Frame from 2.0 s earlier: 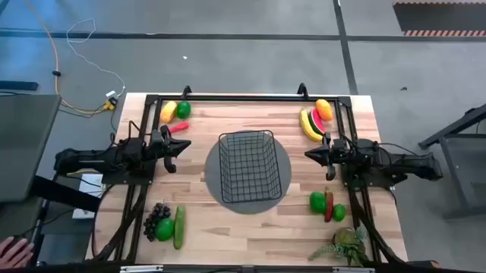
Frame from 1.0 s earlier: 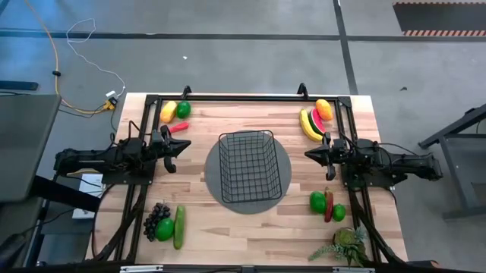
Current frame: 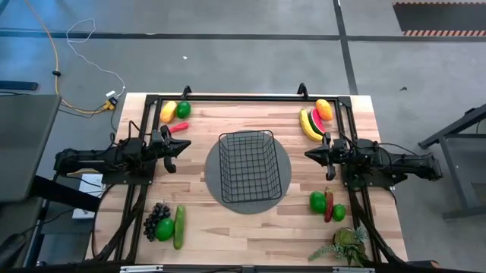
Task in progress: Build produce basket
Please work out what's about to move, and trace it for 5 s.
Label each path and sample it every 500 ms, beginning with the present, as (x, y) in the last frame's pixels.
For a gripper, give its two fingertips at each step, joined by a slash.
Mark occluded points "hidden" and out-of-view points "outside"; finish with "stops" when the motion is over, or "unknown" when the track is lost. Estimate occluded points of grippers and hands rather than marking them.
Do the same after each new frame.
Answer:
robot's left gripper: (191, 143)/(191, 143) (191, 143)/(191, 143) (191, 143)/(191, 143) (192, 148)/(192, 148) (191, 146)/(191, 146) (180, 118)/(181, 121) (180, 106)/(184, 116) stops
robot's right gripper: (304, 154)/(304, 154) (304, 154)/(304, 154) (304, 154)/(304, 154) (304, 154)/(304, 154) (304, 154)/(304, 154) (304, 154)/(304, 154) (304, 154)/(304, 154) (304, 154)/(304, 154) (305, 151)/(305, 151) (334, 115)/(334, 115) (317, 111)/(317, 111)

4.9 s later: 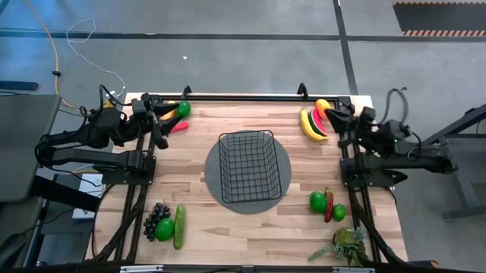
robot's left gripper: (181, 105)/(185, 115) (183, 110)/(186, 120) (185, 115)/(187, 126) (196, 122)/(197, 132) (201, 124)/(203, 134) (190, 121)/(197, 129) (180, 122)/(188, 131) (174, 124)/(182, 132) (175, 125)/(181, 133) (176, 127)/(180, 133) (177, 129)/(179, 132)
robot's right gripper: (321, 111)/(321, 111) (304, 120)/(305, 119) (300, 129)/(303, 120) (298, 140)/(300, 128) (299, 138)/(301, 125) (299, 135)/(301, 122) (299, 133)/(302, 122) (299, 132)/(302, 120) (294, 135)/(297, 123) stops

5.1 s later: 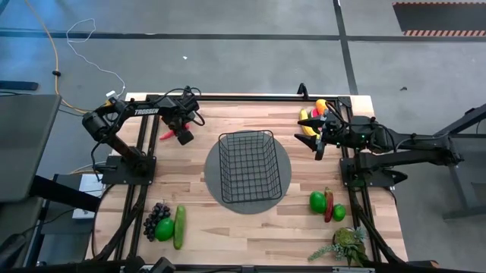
red toy carrot: (175, 131) (181, 121) (205, 107) (216, 125) (219, 136) (227, 139) (244, 151) (244, 163) (236, 164) stops
robot's left gripper: (177, 129)/(179, 132) (183, 117)/(185, 120) (206, 101)/(208, 103) (219, 130)/(219, 132) (219, 135)/(219, 138) (223, 134)/(223, 138) (246, 151)/(244, 155) (240, 161)/(237, 163) (236, 165)/(233, 167) stops

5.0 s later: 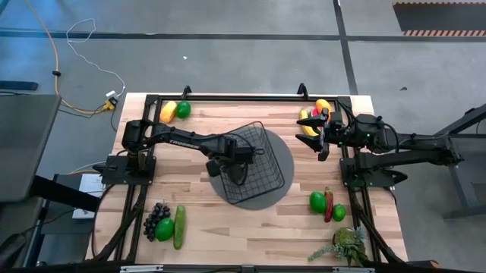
robot's left gripper: (237, 162)/(232, 165) (242, 159)/(234, 163) (256, 146)/(250, 153) (247, 126)/(247, 127) (226, 125)/(226, 125) (226, 123)/(226, 123) (226, 125)/(226, 125) (209, 134)/(209, 134) (216, 148)/(216, 148) (216, 130)/(216, 130) (217, 132)/(217, 132)
robot's right gripper: (295, 135)/(296, 123) (295, 135)/(296, 123) (295, 131)/(297, 120) (282, 129)/(286, 123) (283, 142)/(283, 142) (285, 158)/(285, 158) (284, 172)/(284, 172) (275, 180)/(275, 180) (289, 153)/(289, 153) (307, 131)/(310, 130) (311, 139)/(319, 133)

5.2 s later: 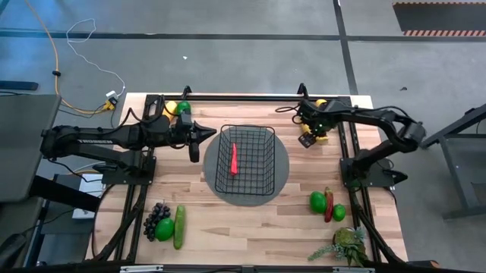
yellow banana: (310, 127) (310, 127) (310, 128) (309, 127) (298, 117) (288, 108) (279, 102) (276, 114) (273, 125) (255, 150) (253, 163)
robot's left gripper: (217, 132)/(217, 132) (216, 132)/(216, 132) (216, 132)/(216, 132) (216, 131)/(216, 131) (216, 130)/(216, 130) (216, 126)/(216, 126) (217, 126)/(217, 126) (223, 128)/(223, 129) (222, 125)/(222, 125) (211, 119)/(211, 119) (209, 117)/(209, 117)
robot's right gripper: (310, 141)/(318, 134) (310, 142)/(317, 135) (311, 142)/(317, 136) (313, 141)/(316, 137) (305, 129)/(309, 126) (286, 110)/(289, 108) (274, 134)/(274, 129) (273, 141)/(273, 135) (272, 150)/(272, 145) (255, 172)/(258, 168) (249, 174)/(254, 172)

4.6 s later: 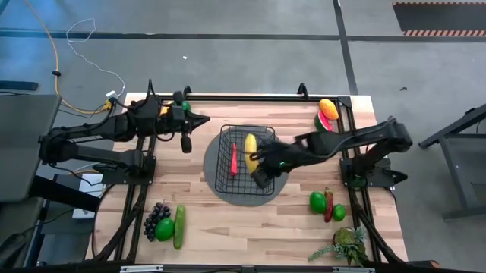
red toy carrot: (234, 159) (234, 159) (234, 159) (234, 159) (233, 159) (238, 160) (242, 160) (244, 160) stops
yellow banana: (251, 155) (253, 165) (253, 165) (254, 165) (253, 165) (253, 165) (255, 165) (256, 167) (258, 167) stops
black wire basket: (246, 160) (246, 160) (246, 160) (246, 160) (247, 160) (251, 160) (254, 160) (255, 160) stops

